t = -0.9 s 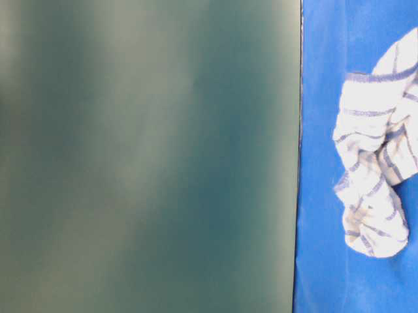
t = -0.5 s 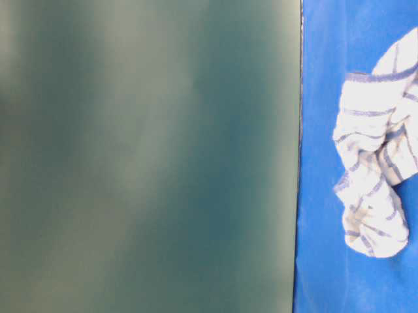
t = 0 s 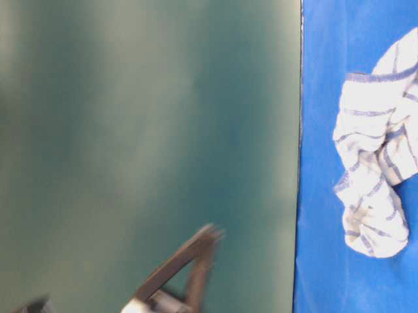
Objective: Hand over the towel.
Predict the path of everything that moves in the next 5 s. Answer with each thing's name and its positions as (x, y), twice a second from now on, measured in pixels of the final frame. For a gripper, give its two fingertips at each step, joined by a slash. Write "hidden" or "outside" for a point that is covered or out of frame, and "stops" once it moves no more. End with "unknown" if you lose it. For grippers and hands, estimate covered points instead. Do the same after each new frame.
white towel with blue stripes: (380, 145) (381, 145) (381, 142) (346, 150) (249, 198) (229, 202) (229, 210) (217, 237) (213, 243) (213, 230) (209, 209)
left gripper: (222, 233)/(211, 226) (344, 206)/(325, 205) (399, 192)/(382, 192) (297, 191)/(292, 190) (115, 213)/(111, 212) (77, 236)/(73, 235) (77, 236)/(73, 235) (79, 237)/(75, 236) (81, 237)/(77, 236) (77, 240)/(77, 240) (71, 246)/(73, 250)
right gripper: outside outside outside outside outside outside (172, 168)/(178, 159) (174, 202)/(179, 191) (179, 220)/(183, 213) (178, 204)/(180, 199) (166, 174)/(169, 169)

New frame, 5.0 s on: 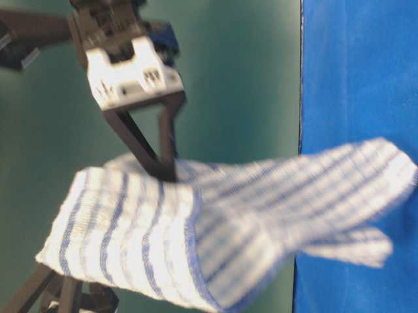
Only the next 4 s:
white towel with blue stripes: (210, 222) (197, 80) (239, 84) (312, 108) (379, 131) (377, 135) (375, 138) stops
left gripper: (71, 244)/(76, 246) (72, 271)/(47, 287) (75, 277)/(48, 296) (80, 278)/(53, 297) (84, 279)/(58, 298) (85, 279)/(60, 299) (87, 280)/(62, 299) (88, 280)/(63, 298) outside
right gripper: (170, 185)/(173, 179) (119, 60)/(123, 58) (146, 70)/(150, 67) (254, 111)/(256, 107) (348, 148)/(349, 144) (268, 138)/(272, 133) (188, 128)/(194, 122) (133, 108)/(145, 103) (107, 47)/(98, 40)

